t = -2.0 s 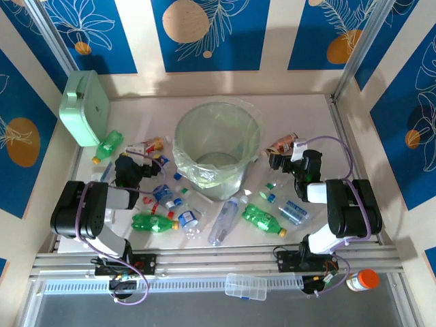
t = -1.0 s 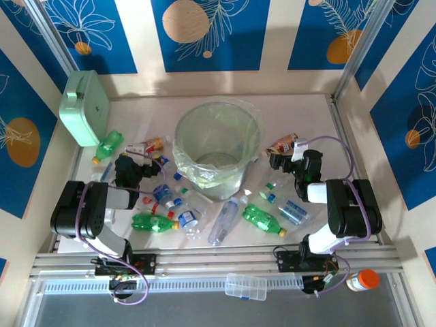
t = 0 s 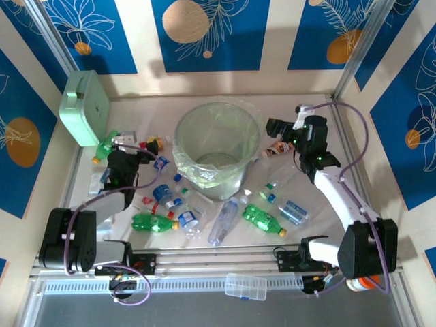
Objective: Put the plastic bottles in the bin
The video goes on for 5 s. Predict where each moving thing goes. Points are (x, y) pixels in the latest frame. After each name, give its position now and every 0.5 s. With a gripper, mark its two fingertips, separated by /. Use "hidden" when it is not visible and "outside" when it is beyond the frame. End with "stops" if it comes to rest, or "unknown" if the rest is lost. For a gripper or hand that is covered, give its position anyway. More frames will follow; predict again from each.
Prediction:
green bottle with yellow cap: (154, 223) (154, 223) (154, 223) (154, 223) (154, 223) (154, 223) (154, 222) (155, 222) (155, 221) (150, 213) (149, 178)
clear bottle with red cap: (144, 203) (144, 203) (144, 203) (144, 203) (144, 203) (144, 202) (144, 201) (144, 199) (146, 193) stops
robot's left gripper: (127, 139)/(151, 138) (119, 114)/(140, 104) (120, 153)/(141, 135) (122, 215)/(137, 190) (129, 229)/(137, 206) (129, 233)/(137, 213) (136, 238)/(148, 219) (142, 235)/(152, 215) (146, 230)/(153, 215) (143, 222)/(149, 209) (134, 179)/(143, 167)
robot's right gripper: (273, 120)/(296, 123) (289, 115)/(309, 124) (285, 163)/(308, 164) (279, 189)/(302, 197) (286, 199)/(307, 209) (294, 200)/(315, 211) (295, 201)/(315, 210) (293, 201)/(314, 210) (293, 202)/(314, 211) (300, 198)/(320, 206) (298, 191)/(315, 196)

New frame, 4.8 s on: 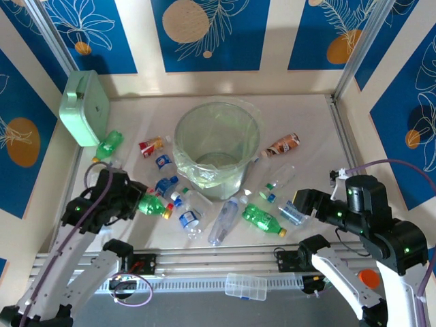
green bottle with yellow cap: (146, 203) (153, 140) (203, 114) (220, 140) (223, 152) (226, 162) stops
robot's left gripper: (138, 204)/(145, 191) (144, 133)/(155, 124) (197, 106)/(211, 103) (216, 130)/(229, 131) (213, 136)/(232, 137) (210, 122)/(228, 122) (146, 116)/(166, 112) (124, 190)/(139, 178) (136, 205)/(149, 190) (139, 204)/(151, 189) (138, 206)/(149, 193)
robot's right gripper: (297, 195)/(315, 200) (297, 187)/(314, 191) (295, 172)/(313, 175) (301, 182)/(319, 185) (301, 186)/(320, 189) (301, 185)/(319, 188) (297, 183)/(314, 186) (291, 182)/(309, 185) stops

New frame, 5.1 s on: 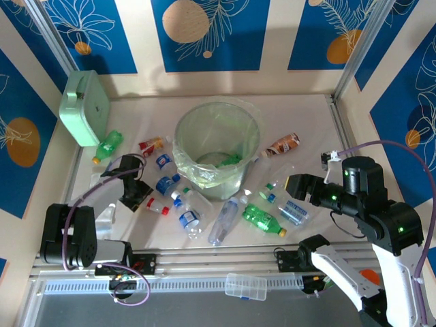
clear bottle with red cap: (142, 199) (138, 195) (138, 166) (153, 111) (177, 124) (200, 137) (216, 148) (224, 157) (228, 163) stops
robot's left gripper: (138, 205)/(147, 195) (136, 199)/(143, 191) (136, 168)/(142, 160) (153, 108)/(161, 104) (202, 118)/(212, 119) (210, 139)/(220, 141) (208, 148)/(226, 151) (207, 141)/(226, 142) (190, 116)/(210, 117) (154, 138)/(176, 138) (135, 138)/(158, 139)
robot's right gripper: (288, 180)/(306, 184) (288, 180)/(306, 184) (291, 177)/(308, 181) (291, 174)/(308, 178) (296, 174)/(313, 179) (300, 178)/(316, 184) (302, 179)/(320, 185) (305, 178)/(322, 184) (296, 185)/(313, 191) (265, 198)/(284, 201) (256, 208)/(282, 208)

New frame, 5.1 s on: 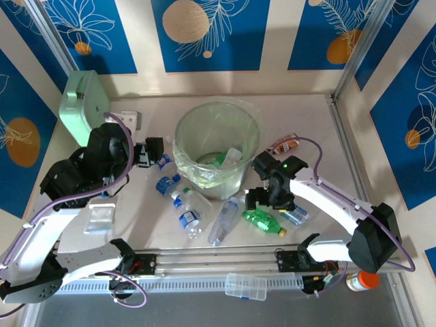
green bottle with yellow cap: (263, 220) (263, 220) (260, 220) (258, 221) (260, 220) (272, 201) (247, 134) (230, 118) (227, 136) (202, 158) (203, 160)
robot's left gripper: (135, 138)/(158, 139) (130, 141)/(154, 142) (132, 141)/(155, 143) (132, 141)/(156, 143) (133, 142)/(156, 143) (136, 139)/(159, 141) (133, 135)/(156, 136) (120, 144)/(147, 144) (122, 147)/(149, 147) (124, 151)/(152, 151) (127, 152)/(155, 151)
robot's right gripper: (254, 209)/(280, 209) (251, 218)/(276, 216) (249, 222)/(272, 221) (249, 217)/(266, 219) (254, 218)/(267, 221) (266, 199)/(277, 203) (241, 121)/(253, 125) (222, 110)/(235, 113) (220, 129)/(233, 130) (215, 128)/(233, 129) (235, 110)/(252, 112)

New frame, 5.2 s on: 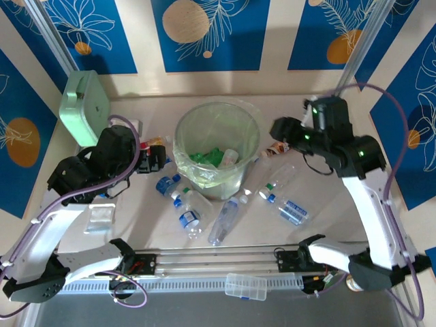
clear bottle with blue cap and label: (290, 210) (290, 210) (290, 210) (289, 210) (290, 209) (295, 203) (299, 189) (301, 151) (242, 107) (219, 135) (213, 150)
robot's left gripper: (130, 150)/(159, 150) (142, 140)/(170, 141) (146, 136)/(173, 138) (148, 136)/(175, 138) (151, 135)/(177, 138) (149, 135)/(175, 137) (145, 135)/(172, 137) (137, 136)/(164, 136) (133, 137)/(161, 138) (127, 136)/(156, 137) (121, 138)/(150, 139)
robot's right gripper: (273, 128)/(288, 135) (287, 180)/(300, 206) (295, 197)/(298, 223) (292, 201)/(294, 225) (291, 202)/(294, 218) (294, 199)/(297, 212) (300, 186)/(305, 198) (299, 139)/(306, 151) (234, 99)/(245, 102) (209, 131)/(222, 129) (205, 153)/(216, 149)

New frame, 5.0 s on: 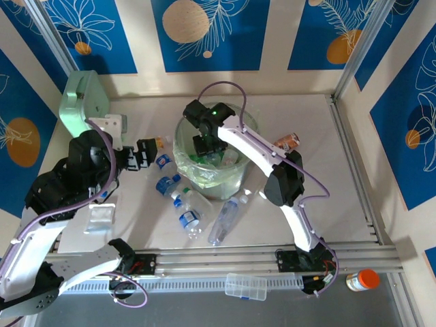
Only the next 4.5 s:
clear bottle with blue cap and label: (213, 150) (214, 157) stops
small clear bottle with blue cap: (110, 177) (110, 177) (110, 177) (110, 177) (110, 177) (110, 177) (110, 177) (111, 172) (113, 166) (133, 151)
robot's left gripper: (121, 138)/(150, 139) (117, 141)/(147, 141) (118, 140)/(148, 141) (122, 147)/(149, 140) (99, 179)/(116, 157) (94, 171)/(112, 153) (100, 171)/(122, 161) (102, 179)/(122, 174) (110, 172)/(122, 169) (126, 145)/(137, 141)
robot's right gripper: (205, 153)/(216, 149) (202, 155)/(221, 149) (217, 117)/(237, 114) (285, 139)/(304, 143) (278, 158)/(294, 164) (274, 164)/(291, 167) (272, 170)/(289, 171) (270, 170)/(287, 172) (271, 167)/(288, 171) (276, 160)/(292, 166)

